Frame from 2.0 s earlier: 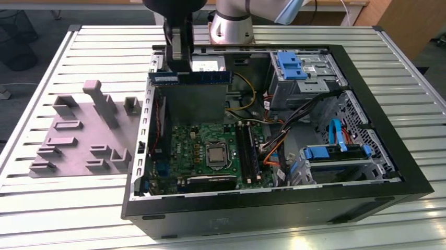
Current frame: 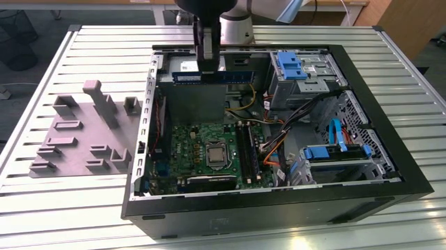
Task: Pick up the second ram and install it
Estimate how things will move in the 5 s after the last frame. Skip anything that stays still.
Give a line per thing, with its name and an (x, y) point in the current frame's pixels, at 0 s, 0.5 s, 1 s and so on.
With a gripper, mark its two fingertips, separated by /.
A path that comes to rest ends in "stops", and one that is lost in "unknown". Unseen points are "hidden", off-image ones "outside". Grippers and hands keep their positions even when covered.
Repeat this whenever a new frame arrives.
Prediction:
blue RAM stick: (213, 78) (219, 78) (224, 77) (230, 77) (232, 77) (234, 77) (236, 77) stops
gripper: (207, 85)/(207, 87) (213, 85)/(213, 87) (219, 85)/(219, 86) (224, 84)/(224, 86) (229, 84)/(229, 86) stops

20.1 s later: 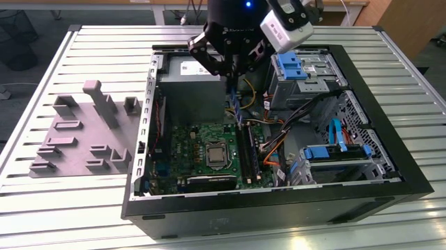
blue RAM stick: (233, 94) (232, 94) (231, 94) (231, 94) (232, 96) (232, 97) (233, 99) (235, 101) stops

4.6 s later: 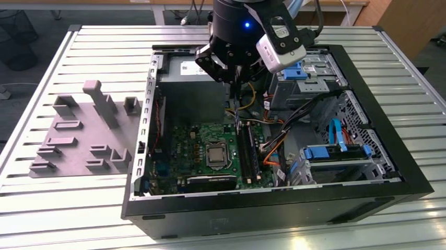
blue RAM stick: (236, 102) (236, 103) (237, 104) (238, 105) (238, 108) (239, 111) (241, 113) (242, 115) (242, 117) (243, 120) (243, 122)
gripper: (235, 101)/(233, 101) (235, 101)/(233, 101) (236, 101)/(234, 102) (236, 103)/(234, 103) (237, 106)/(234, 106) (238, 108)/(236, 108) (240, 111)/(238, 111) (240, 114)/(238, 114) (241, 114)/(238, 114) (242, 116)/(240, 116) (242, 119)/(240, 119)

